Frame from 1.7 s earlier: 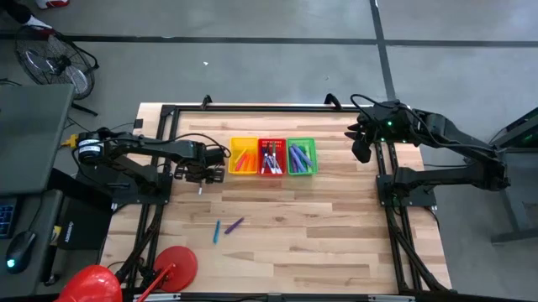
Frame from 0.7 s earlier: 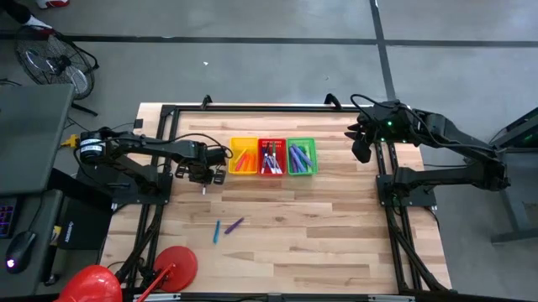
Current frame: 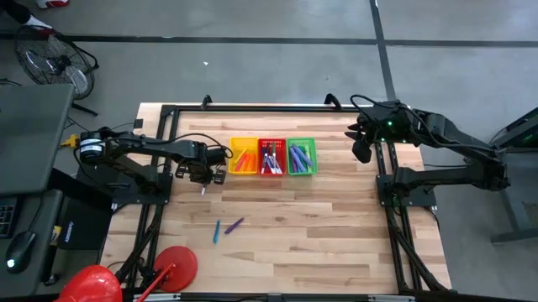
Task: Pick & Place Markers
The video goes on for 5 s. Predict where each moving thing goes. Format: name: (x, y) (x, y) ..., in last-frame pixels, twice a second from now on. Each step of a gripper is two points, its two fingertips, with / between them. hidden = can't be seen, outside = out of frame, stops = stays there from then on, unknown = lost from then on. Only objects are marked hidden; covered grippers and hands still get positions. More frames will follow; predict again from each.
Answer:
maroon and white pen: (205, 180) (206, 180) (206, 180) (208, 174) hidden hidden hidden (273, 121) (279, 122) stops
robot's left gripper: (200, 186)/(201, 186) (201, 185)/(202, 185) (201, 183)/(202, 184) (205, 178)/(206, 178) (208, 168)/(209, 168) (222, 146)/(222, 146) (257, 126)/(257, 126) (273, 126)/(274, 127) (278, 128)/(279, 129) stops
robot's right gripper: (345, 134)/(347, 130) (345, 134)/(347, 130) (345, 134)/(347, 130) (345, 134)/(347, 130) (345, 135)/(347, 131) (332, 135)/(333, 131) (302, 137)/(302, 132) (289, 128)/(289, 118) (277, 127)/(276, 117) (276, 127)/(275, 121) (275, 125)/(275, 124)

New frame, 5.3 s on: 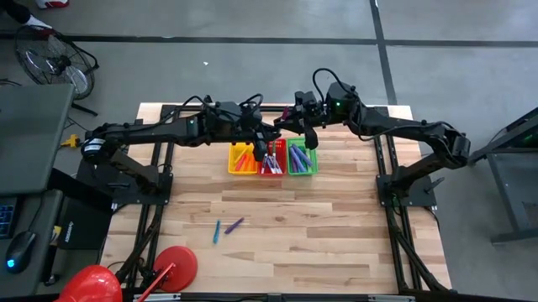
maroon and white pen: (282, 122) (285, 121) (279, 131) (275, 145) (273, 152) (270, 156) stops
robot's left gripper: (279, 130)/(281, 134) (259, 125)/(264, 133) (233, 108)/(241, 115) (224, 104)/(233, 110) (221, 103)/(229, 111) (227, 108)/(234, 116) (225, 110)/(232, 119) (225, 111)/(232, 119) (227, 110)/(234, 118) (227, 111)/(234, 119) (216, 119)/(224, 126)
robot's right gripper: (275, 125)/(275, 124) (277, 122)/(277, 121) (273, 130)/(273, 130) (272, 146)/(273, 146) (279, 140)/(280, 140) (269, 150)/(270, 150) (272, 152)/(275, 152) (273, 150)/(276, 150) (284, 139)/(287, 137) (295, 145)/(297, 143) (317, 156)/(318, 156)

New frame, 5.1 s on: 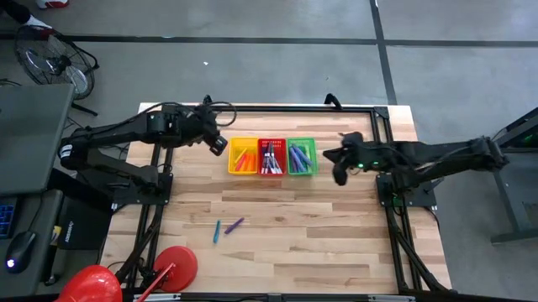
teal marker: (217, 232) (217, 232) (217, 232) (217, 232) (217, 232) (217, 232) (217, 232) (217, 232) (216, 232) (218, 230) (226, 224)
robot's left gripper: (213, 123)/(220, 130) (205, 173)/(214, 177) (212, 209)/(221, 211) (212, 223)/(221, 225) (212, 224)/(222, 226) (209, 228)/(219, 230) (212, 229)/(217, 231) (214, 227)/(219, 228) (216, 226)/(218, 226) (217, 225)/(218, 225) (225, 222)/(226, 222)
robot's right gripper: (322, 155)/(322, 154) (334, 160)/(336, 155) (334, 168)/(335, 160) (334, 171)/(335, 163) (334, 173)/(335, 165) (335, 175)/(335, 167) (334, 173)/(335, 164) (334, 173)/(335, 165) (335, 174)/(335, 166) (336, 178)/(335, 170) (336, 179)/(336, 171)

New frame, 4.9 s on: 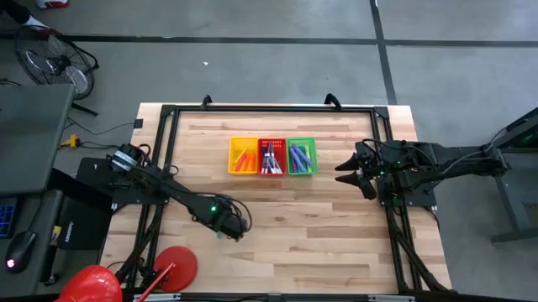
teal marker: (223, 227) (246, 205) (255, 172) (245, 161) (240, 150) (240, 149) (242, 155) (244, 157) stops
robot's left gripper: (223, 222)/(224, 222) (247, 202)/(248, 202) (260, 169)/(261, 169) (247, 154)/(248, 155) (241, 143)/(242, 143) (240, 150)/(241, 150) (245, 150)/(246, 150) (241, 151)/(245, 151) (246, 148)/(250, 149) (255, 152)/(259, 154) (237, 165)/(240, 166)
robot's right gripper: (336, 179)/(336, 171) (337, 181)/(336, 172) (337, 181)/(336, 172) (336, 176)/(336, 168) (335, 168)/(336, 160) (335, 163)/(337, 156) (335, 164)/(337, 156) stops

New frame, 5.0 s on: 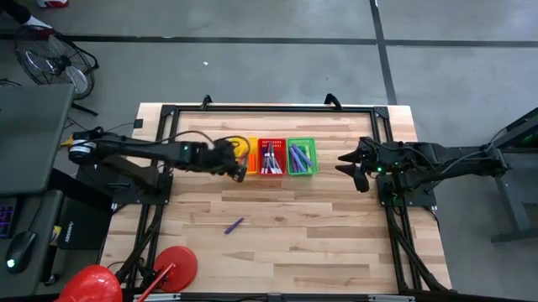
robot's left gripper: (238, 164)/(242, 165) (234, 188)/(237, 190) (231, 206)/(238, 212) (232, 215)/(239, 222) (231, 220)/(238, 228) (226, 221)/(232, 229) (229, 225)/(231, 228) (230, 226)/(231, 228) (241, 220)/(242, 222) (252, 183)/(253, 184) (254, 143)/(255, 144)
robot's right gripper: (336, 168)/(338, 160) (336, 168)/(338, 160) (336, 171)/(338, 164) (337, 174)/(338, 166) (338, 177)/(339, 169) stops

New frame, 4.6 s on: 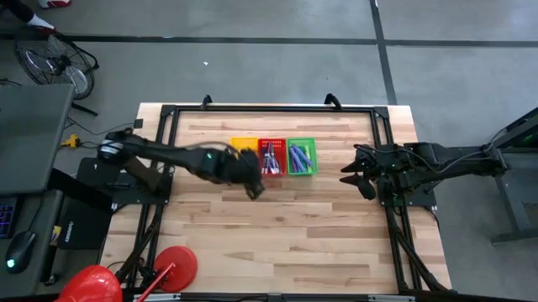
robot's left gripper: (254, 172)/(255, 173) (250, 143)/(251, 144) (239, 148)/(240, 147) (238, 151)/(240, 150) (245, 152)/(247, 152) (242, 154)/(245, 154) (242, 154)/(247, 154) (254, 149)/(257, 151) (250, 143)/(252, 145) (234, 152)/(236, 153) (220, 148)/(220, 149)
robot's right gripper: (340, 180)/(341, 173) (340, 177)/(341, 169) (339, 174)/(341, 166) (339, 171)/(341, 164) (339, 171)/(341, 164) (339, 172)/(341, 164) (340, 172)/(342, 164) (346, 169)/(347, 163) (342, 162)/(342, 156) (339, 164)/(340, 158) (339, 168)/(339, 162)

